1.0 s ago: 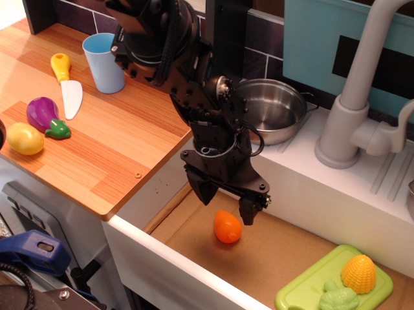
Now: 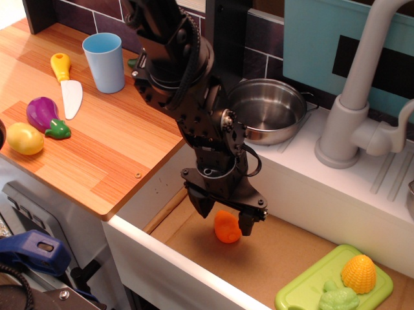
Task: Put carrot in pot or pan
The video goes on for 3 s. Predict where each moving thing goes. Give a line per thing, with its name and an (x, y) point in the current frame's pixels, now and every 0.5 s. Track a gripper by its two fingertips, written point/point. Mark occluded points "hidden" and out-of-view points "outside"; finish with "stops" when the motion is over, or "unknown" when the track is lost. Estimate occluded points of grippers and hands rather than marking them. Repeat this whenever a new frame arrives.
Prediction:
orange toy carrot: (228, 227) (228, 227) (228, 227) (221, 216) (211, 194) (244, 141) (294, 77)
black robot gripper: (204, 218)/(246, 235) (211, 221)/(251, 239) (212, 228)/(248, 245) (207, 222)/(237, 234) (194, 201)/(227, 215) (226, 147)/(258, 163) (276, 81)/(305, 100)

